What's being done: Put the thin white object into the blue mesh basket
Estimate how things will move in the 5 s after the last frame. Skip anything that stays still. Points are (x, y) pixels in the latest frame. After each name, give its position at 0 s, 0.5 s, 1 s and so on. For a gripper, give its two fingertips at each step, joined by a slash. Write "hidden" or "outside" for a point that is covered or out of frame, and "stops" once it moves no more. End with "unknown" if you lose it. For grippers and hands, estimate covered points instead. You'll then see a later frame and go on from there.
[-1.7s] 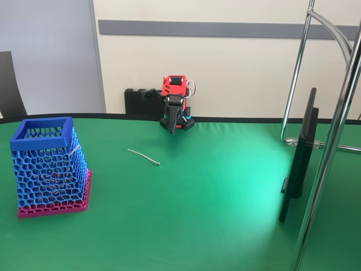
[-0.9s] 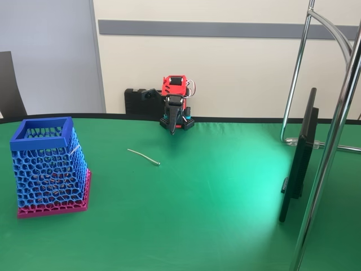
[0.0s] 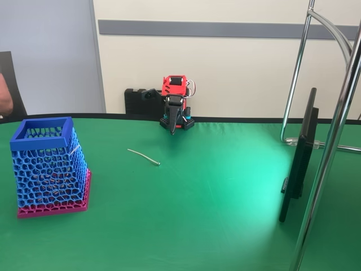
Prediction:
gripper: (172, 135)/(172, 135) (172, 135)/(172, 135) (171, 136)/(171, 136) (169, 135)/(169, 135) (164, 136)/(164, 136) (159, 140)/(159, 140) (156, 147)/(154, 148) (157, 152)/(153, 154) (156, 155)/(152, 158) (155, 158)/(151, 162) (155, 161)/(151, 165)

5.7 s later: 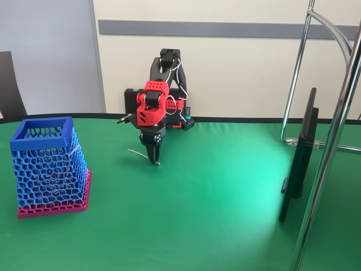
thin white cable: (144, 156) (142, 156) (142, 156) (142, 152) (135, 143) (121, 128) (87, 97) (65, 83) (50, 85) (38, 86) (29, 96)
gripper: (156, 162)/(154, 164) (156, 162)/(155, 163) (156, 162)/(155, 162) (158, 159)/(157, 159) (154, 150)/(154, 150) (137, 134)/(136, 134) (102, 102)/(101, 102) (74, 88)/(73, 87) (58, 93)/(57, 92) (47, 94)/(47, 93) (39, 110)/(39, 108)

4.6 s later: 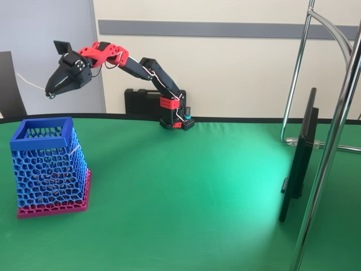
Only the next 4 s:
thin white cable: (36, 86) (28, 99) hidden hidden hidden hidden hidden hidden hidden
gripper: (44, 94)/(43, 93) (38, 109)/(37, 108) (29, 106)/(26, 94) (32, 111)/(30, 103) (46, 85)/(46, 85) (92, 73)/(92, 73) (142, 90)/(142, 90) (159, 115)/(159, 115) (167, 134)/(167, 134)

